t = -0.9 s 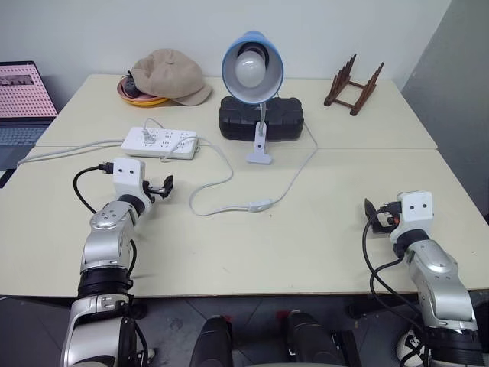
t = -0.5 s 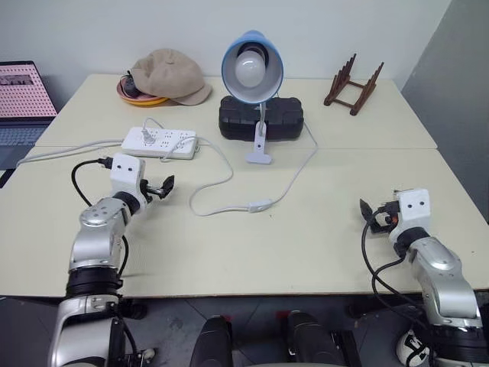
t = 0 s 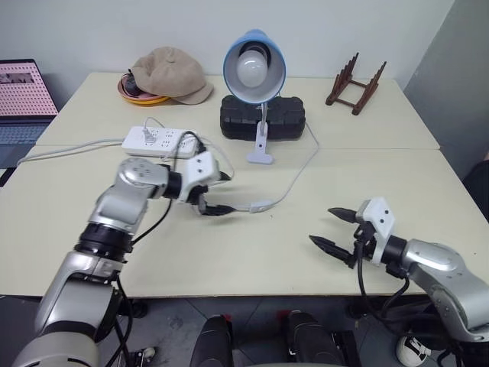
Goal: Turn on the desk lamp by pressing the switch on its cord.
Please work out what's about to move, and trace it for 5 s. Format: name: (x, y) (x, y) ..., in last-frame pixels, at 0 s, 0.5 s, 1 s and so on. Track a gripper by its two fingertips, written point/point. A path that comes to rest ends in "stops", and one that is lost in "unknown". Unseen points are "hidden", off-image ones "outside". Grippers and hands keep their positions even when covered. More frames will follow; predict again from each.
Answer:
white inline cord switch: (261, 206) (261, 206) (261, 206) (269, 196) (287, 187) (293, 187) stops
left gripper: (236, 209)/(231, 178) (244, 210)/(240, 188) (253, 211)/(250, 197) (265, 204)/(262, 195) (283, 199)/(279, 194) (290, 201)/(285, 196) stops
right gripper: (309, 236)/(328, 209) (306, 238)/(327, 213) (304, 241)/(325, 217) (299, 237)/(321, 217) (301, 201)/(312, 196) (289, 190)/(298, 191) (286, 182)/(294, 189) (288, 182)/(294, 189) (288, 184)/(295, 191) (287, 187)/(295, 192) (287, 189)/(294, 193)

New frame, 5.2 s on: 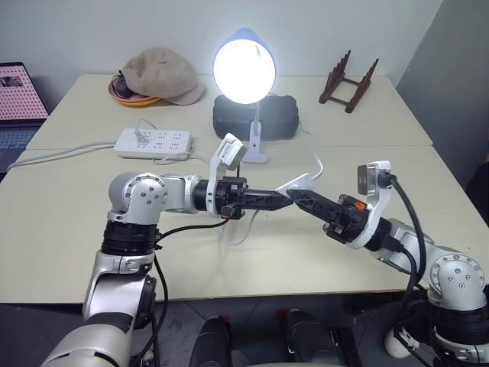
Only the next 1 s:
white inline cord switch: (295, 187) (277, 193) (274, 208)
left gripper: (293, 202)/(287, 196) (276, 203)/(271, 195) (269, 215)/(268, 201)
right gripper: (287, 190)/(294, 193) (308, 225)/(327, 209) (304, 232)/(327, 208)

